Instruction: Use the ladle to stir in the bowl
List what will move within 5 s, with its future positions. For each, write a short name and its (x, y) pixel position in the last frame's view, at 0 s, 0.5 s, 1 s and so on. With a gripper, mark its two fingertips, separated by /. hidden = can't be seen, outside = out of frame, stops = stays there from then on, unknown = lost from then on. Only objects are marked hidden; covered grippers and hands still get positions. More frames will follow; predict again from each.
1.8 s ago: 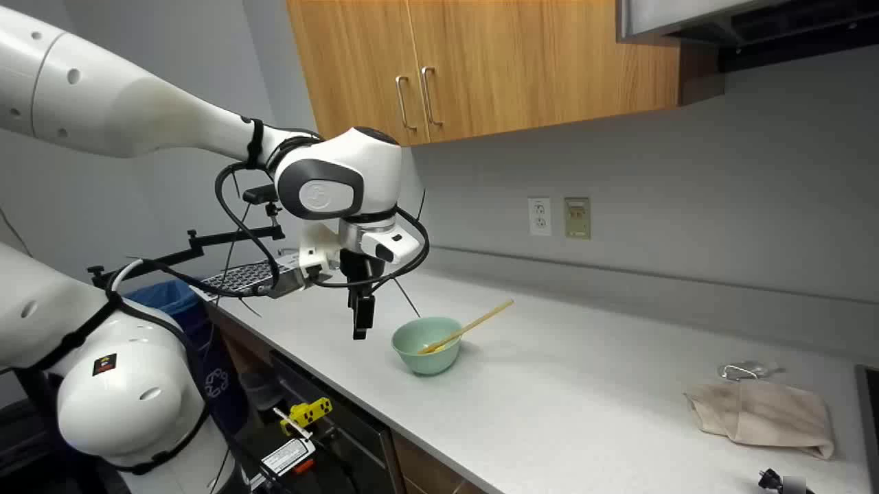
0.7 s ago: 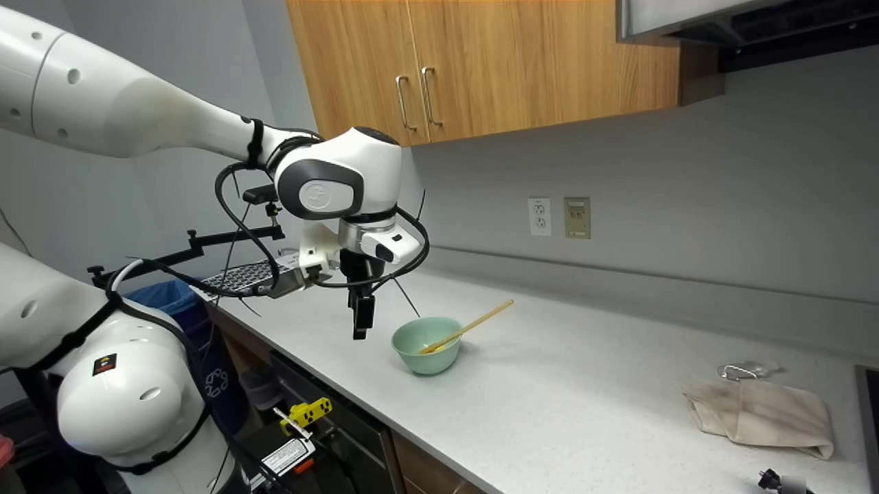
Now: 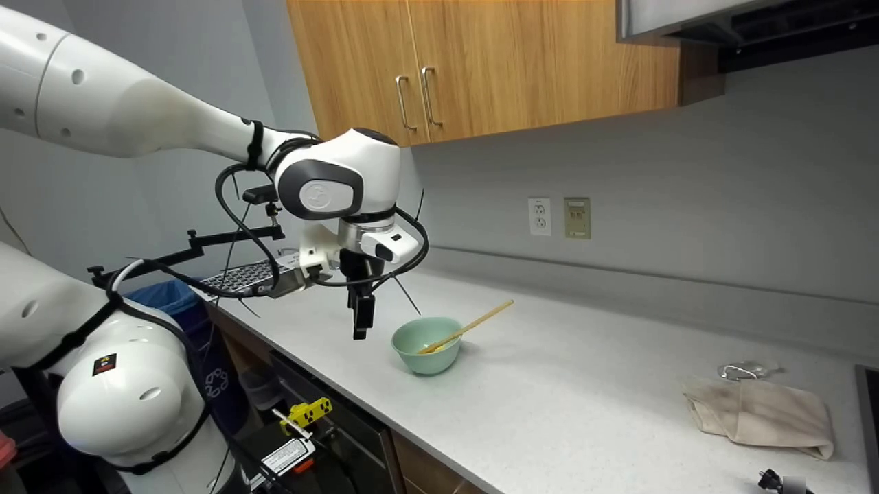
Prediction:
gripper: (360, 338)/(354, 309) (380, 327)/(370, 302) (380, 327)/(370, 302) (391, 320)/(383, 295) (421, 307)/(414, 282) (424, 304)/(418, 279) (431, 302)/(425, 276) (463, 293)/(461, 267) (486, 303)/(488, 278) (487, 311)/(489, 287) (488, 314)/(491, 290)

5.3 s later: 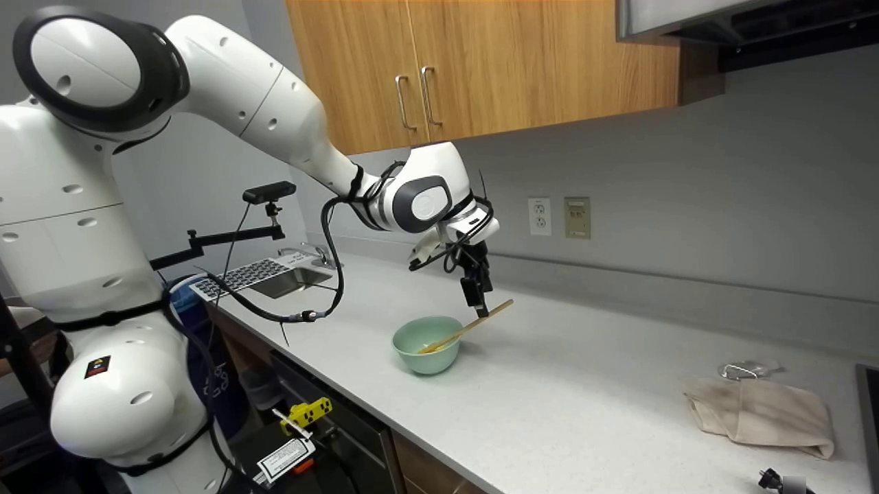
gripper: (485, 316)/(489, 293) (488, 316)/(490, 294) (498, 317)/(498, 296) (505, 324)/(506, 312) (507, 319)/(507, 316) (509, 311)/(509, 309) (506, 307)/(506, 305) (496, 305)/(496, 303) (503, 297)/(503, 295) (497, 294)/(497, 293) (490, 298)/(490, 296)

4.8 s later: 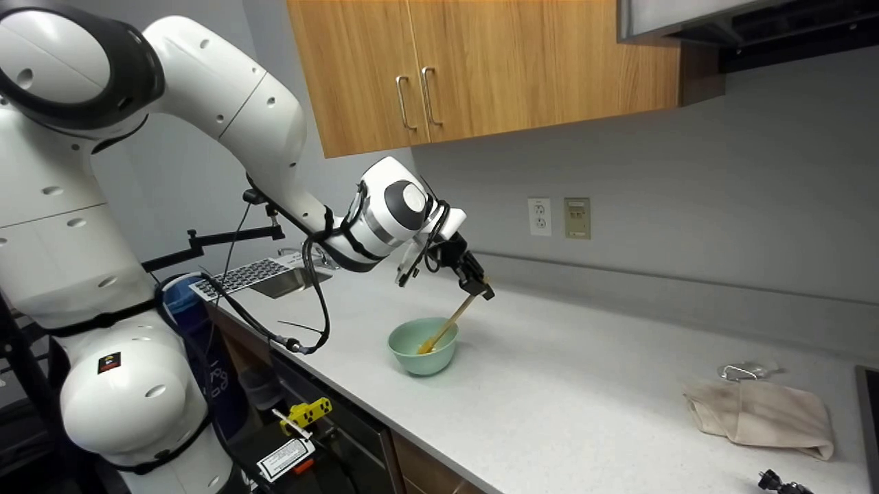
gripper: (491, 297)/(490, 295) (490, 299)/(490, 297) (496, 290)/(496, 288) (492, 286)/(491, 285) (479, 282)/(478, 280) (479, 279)/(479, 278) (483, 271)/(482, 270) (485, 265)/(484, 264) (479, 271)/(479, 269) (491, 268)/(490, 266) (489, 268)/(489, 267)

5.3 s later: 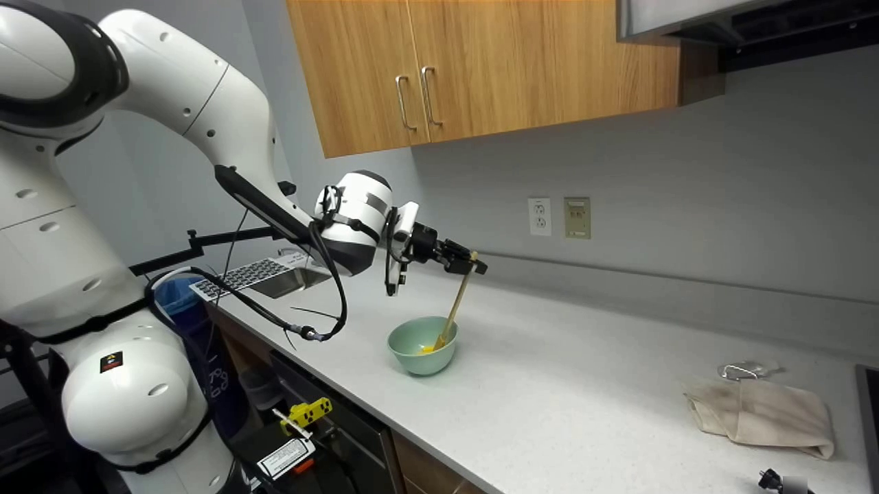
gripper: (484, 270)/(484, 268) (480, 272)/(479, 271) (490, 263)/(489, 261) (478, 270)/(478, 269) (480, 263)/(479, 262) (492, 242)/(490, 241) (484, 252)/(483, 250) (488, 277)/(487, 275) (496, 276)/(495, 274) (498, 270)/(497, 268) (489, 281)/(488, 279)

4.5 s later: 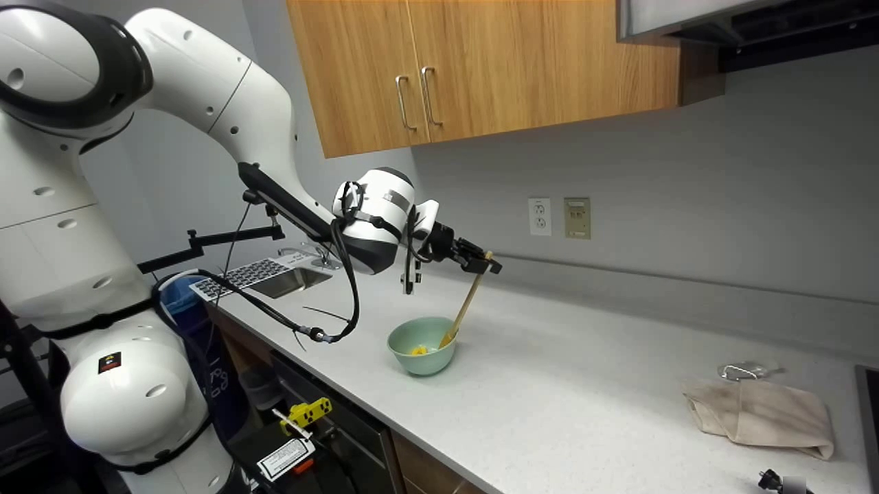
gripper: (499, 270)/(498, 268) (489, 280)/(488, 279) (491, 283)/(490, 281) (495, 288)/(495, 286) (507, 279)/(506, 277) (496, 290)/(495, 288) (492, 289)/(491, 287) (506, 270)/(505, 269) (494, 286)/(494, 284) stops

